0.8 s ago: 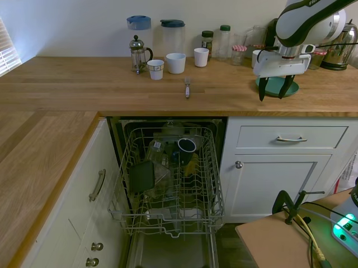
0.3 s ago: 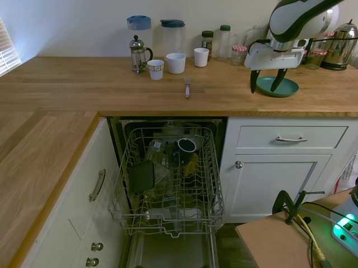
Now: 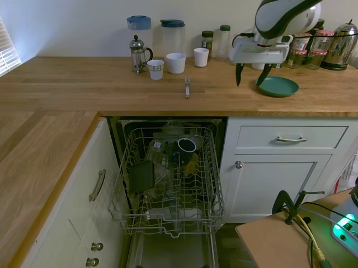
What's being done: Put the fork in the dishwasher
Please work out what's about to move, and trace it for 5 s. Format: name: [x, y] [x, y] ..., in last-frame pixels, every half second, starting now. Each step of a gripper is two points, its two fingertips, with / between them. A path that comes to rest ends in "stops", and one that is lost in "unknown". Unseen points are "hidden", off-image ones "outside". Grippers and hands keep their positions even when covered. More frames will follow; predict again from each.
fork with white handle: [187, 88] [187, 88] [187, 88] [187, 88] [187, 88] [187, 88] [187, 88] [188, 88] [191, 92] [194, 96] [195, 115]
robot gripper: [238, 87]/[258, 86] [205, 78]/[224, 79] [180, 80]/[199, 82] [178, 86]/[196, 88] [177, 88]/[196, 89] [180, 88]/[193, 89] [184, 88]/[191, 88] [187, 89]/[190, 89] [190, 92]/[192, 92] [192, 96]/[195, 96] [194, 114]/[197, 114]

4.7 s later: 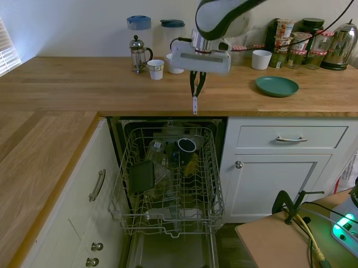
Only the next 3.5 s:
fork with white handle: [195, 98] [196, 130] [196, 162] [201, 186] [199, 196] [194, 198] [189, 199] [186, 200]
robot gripper: [194, 98]/[196, 98] [194, 128]/[197, 128] [195, 158]/[198, 158] [199, 182]/[202, 182] [197, 192]/[201, 192] [192, 189]/[200, 190] [188, 182]/[202, 183] [184, 176]/[204, 178]

